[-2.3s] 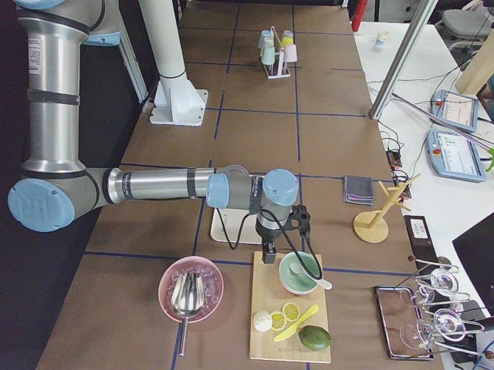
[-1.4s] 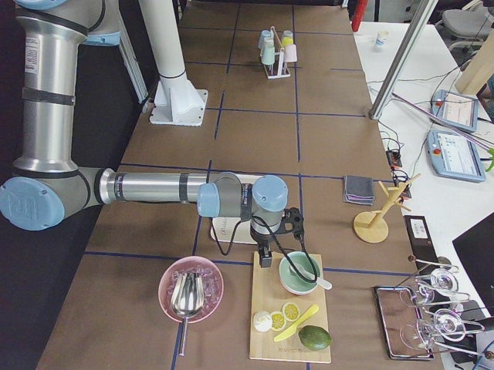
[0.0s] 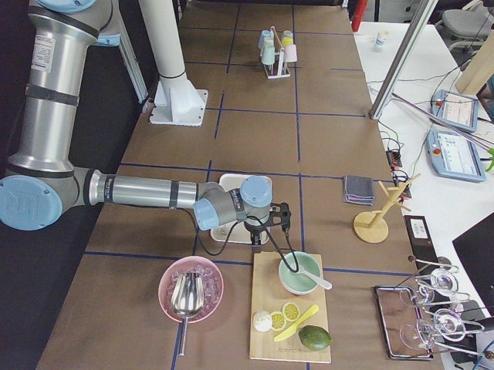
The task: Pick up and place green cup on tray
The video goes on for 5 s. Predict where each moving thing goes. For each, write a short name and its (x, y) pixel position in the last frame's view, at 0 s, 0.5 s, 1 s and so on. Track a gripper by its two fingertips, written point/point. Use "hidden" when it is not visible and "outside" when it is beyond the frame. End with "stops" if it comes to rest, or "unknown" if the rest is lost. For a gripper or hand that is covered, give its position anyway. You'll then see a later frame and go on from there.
cream rectangular tray: (242, 208) (242, 208) (242, 208) (242, 208) (242, 208) (240, 205) (241, 191) (252, 158) (262, 127) (261, 118) (261, 109)
robot's right gripper: (255, 224)/(256, 248) (250, 225)/(251, 248) (246, 231)/(246, 252) (244, 235)/(243, 249) (242, 237)/(242, 248) (238, 243)/(238, 245) (242, 224)/(242, 225) (258, 190)/(258, 191) (263, 152)/(263, 153) (263, 128)/(263, 129) (259, 126)/(258, 127)

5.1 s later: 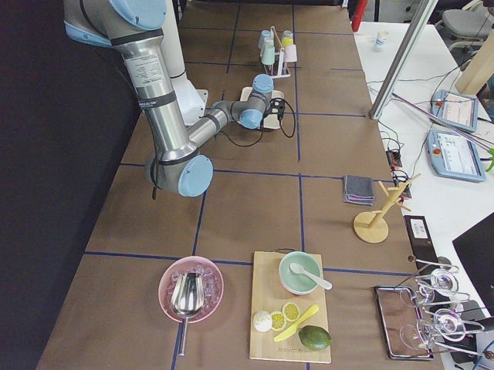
robot's left gripper: outside outside outside outside/(274, 0) (281, 7)/(272, 12) (285, 16)/(274, 22) (281, 30)/(268, 38) (279, 36)/(264, 44) (276, 39)/(262, 41) (273, 42)/(262, 39) (272, 49)/(263, 43)
robot's right gripper: (258, 127)/(258, 128) (257, 125)/(256, 129) (264, 117)/(261, 132) (273, 126)/(269, 144) (273, 139)/(269, 158) (274, 148)/(270, 167) (275, 165)/(271, 186) (272, 173)/(268, 194) (271, 178)/(267, 199) (270, 180)/(265, 201) (270, 181)/(264, 203)

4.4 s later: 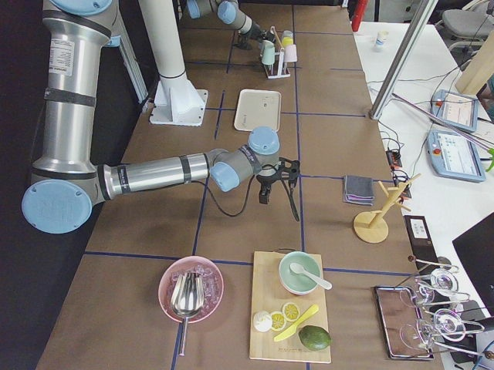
green cup: (269, 55) (269, 55) (269, 55) (269, 55) (269, 55) (269, 54) (269, 53) (269, 52) (269, 49) (269, 41) (269, 33)
robot's left gripper: (273, 42)/(262, 40) (272, 47)/(263, 42) (270, 53)/(262, 46) (269, 56)/(261, 49) (270, 58)/(262, 50) (271, 59)/(264, 51) (273, 59)/(265, 51) (273, 59)/(265, 51) (274, 56)/(267, 50) (275, 47)/(269, 43) (274, 36)/(268, 32)

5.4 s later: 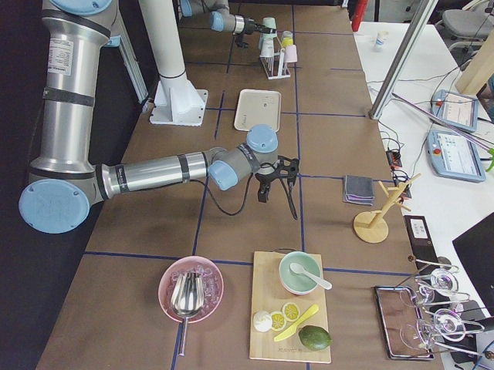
green cup: (269, 27) (268, 37) (267, 47) (268, 59) (268, 70) (269, 79) (268, 85) (267, 90) (264, 97) (265, 101) (267, 105)
robot's left gripper: (273, 28)/(267, 27) (272, 32)/(264, 40) (273, 44)/(265, 56) (272, 57)/(266, 68) (272, 69)/(266, 77) (271, 78)/(267, 86) (271, 87)/(266, 95) (269, 93)/(263, 100) (265, 98)/(259, 105) stops

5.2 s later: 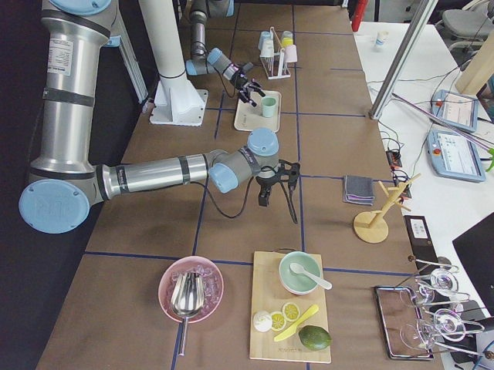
robot's left gripper: (263, 96)/(255, 105) (264, 83)/(254, 90) (278, 53)/(268, 62) (297, 32)/(290, 44) (310, 21)/(306, 34) (306, 6)/(304, 16) outside outside outside outside outside
robot's right gripper: (272, 181)/(266, 203) (272, 181)/(266, 203) (274, 183)/(268, 205) (281, 191)/(277, 214) (285, 196)/(282, 220) (284, 205)/(283, 230) (282, 219)/(281, 245) (276, 223)/(277, 250) (273, 221)/(278, 247) stops

